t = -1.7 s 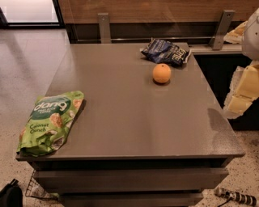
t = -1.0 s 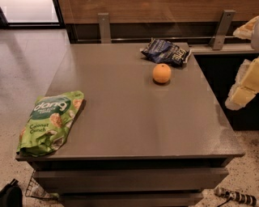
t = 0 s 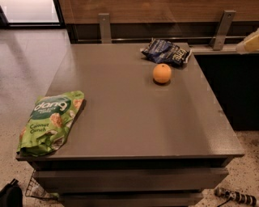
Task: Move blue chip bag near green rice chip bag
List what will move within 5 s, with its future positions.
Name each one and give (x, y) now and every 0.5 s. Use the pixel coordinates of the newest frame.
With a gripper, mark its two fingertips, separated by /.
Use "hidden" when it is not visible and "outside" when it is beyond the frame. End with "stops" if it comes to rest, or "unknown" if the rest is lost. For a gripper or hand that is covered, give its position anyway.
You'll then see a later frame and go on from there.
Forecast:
robot gripper: (238, 49)/(257, 2) (226, 44)/(245, 3) (213, 39)/(231, 5) (198, 44)/(212, 17) (182, 50)/(192, 29) (169, 54)/(176, 39) (160, 58)/(168, 43) (153, 63)/(162, 47) (153, 66)/(160, 50) (153, 65)/(159, 52) (154, 61)/(159, 53)

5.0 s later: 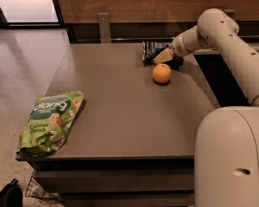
blue chip bag: (162, 54) (162, 54) (162, 54) (161, 53) (161, 53) (172, 35) (182, 16) (190, 6) (194, 11) (188, 24) (164, 53)
robot gripper: (154, 61)/(159, 53) (155, 61)/(159, 52) (155, 61)/(159, 52) (155, 60)/(159, 52) (155, 60)/(159, 52) (164, 42)/(168, 33) (173, 24)/(177, 13) (180, 13)/(184, 1) (182, 19)/(187, 6) (176, 34)/(182, 18) (155, 64)/(163, 44)

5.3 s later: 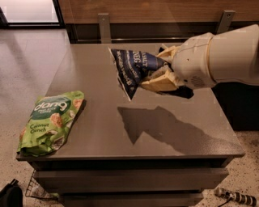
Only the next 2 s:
blue chip bag: (148, 73) (134, 96) (120, 105) (120, 103) (121, 101)
robot gripper: (140, 84)/(150, 62) (131, 108)/(137, 85) (119, 116)/(121, 93) (119, 114)/(122, 91) (119, 111)/(122, 89)

